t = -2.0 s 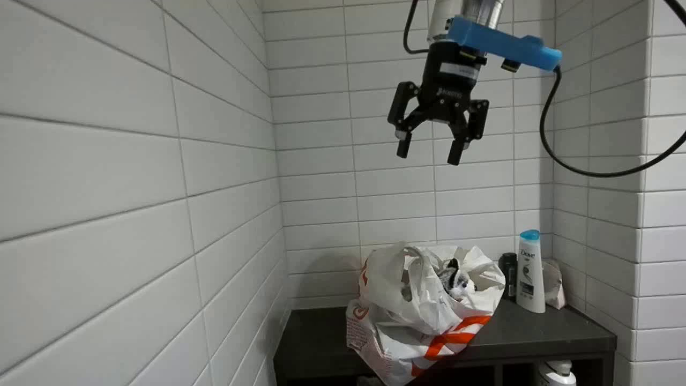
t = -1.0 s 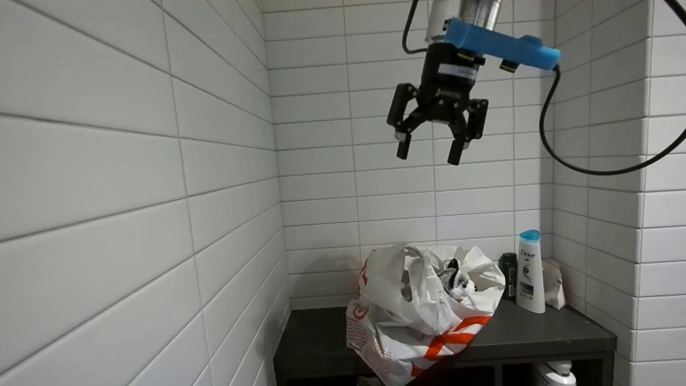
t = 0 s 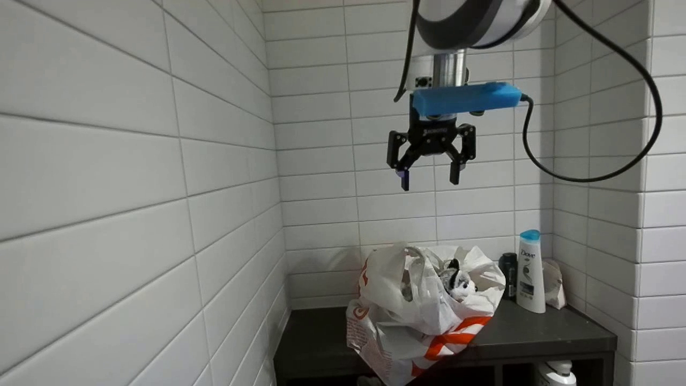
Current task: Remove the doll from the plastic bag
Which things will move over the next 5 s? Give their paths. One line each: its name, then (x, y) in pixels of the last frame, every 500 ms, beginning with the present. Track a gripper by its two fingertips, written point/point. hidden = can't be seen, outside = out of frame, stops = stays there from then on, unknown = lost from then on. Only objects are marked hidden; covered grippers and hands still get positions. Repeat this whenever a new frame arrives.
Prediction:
gripper: (451, 185)/(407, 190) (462, 198)/(417, 204) (458, 220)/(412, 221) (465, 216)/(425, 212) (461, 240)/(428, 230) (457, 247)/(429, 236) (466, 261)/(438, 249) (465, 265)/(436, 252) (471, 274)/(441, 261) (472, 278)/(441, 264) (476, 288)/(446, 274)

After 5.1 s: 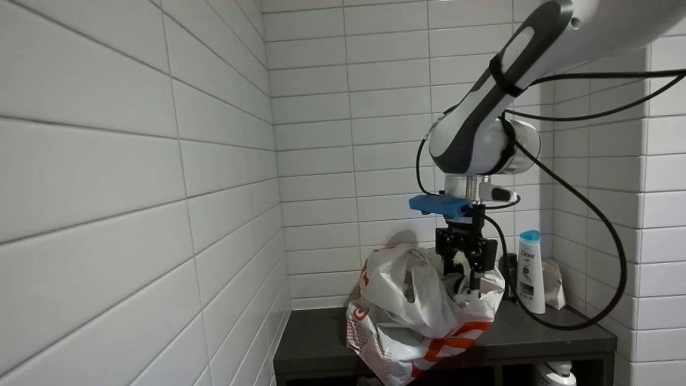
grey and white plush dog: (452, 291) (452, 288) (451, 285) (449, 280) (427, 233) (427, 197) (458, 182) (487, 200) (516, 217) (526, 224) (520, 214)
gripper: (475, 290)/(449, 278) (465, 288)/(457, 285) (461, 283)/(460, 283) (455, 262)/(454, 262) (434, 210)/(433, 209) (433, 166)/(432, 165) (472, 154)/(471, 154) (509, 186)/(508, 186) (541, 199)/(540, 198) (542, 201)/(541, 200) (534, 188)/(533, 188)

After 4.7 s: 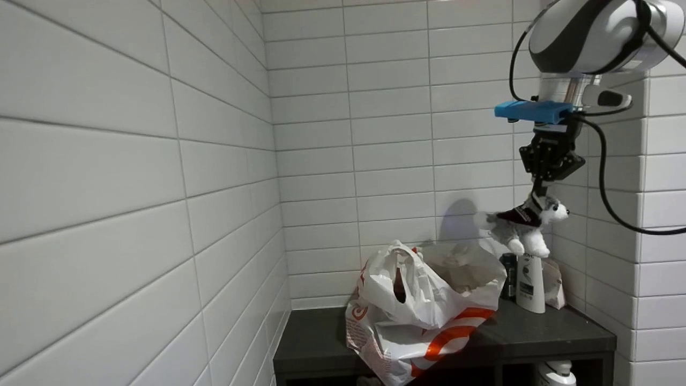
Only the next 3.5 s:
grey and white plush dog: (522, 223) (519, 210) (519, 210) (518, 206) (508, 210) (500, 234) (498, 267) (496, 299)
gripper: (538, 198)/(537, 198) (532, 185)/(531, 185) (528, 187)/(527, 187) (534, 180)/(533, 180) (520, 184)/(519, 184) (512, 203)/(510, 202) (524, 211)/(507, 207) (531, 191)/(498, 184)

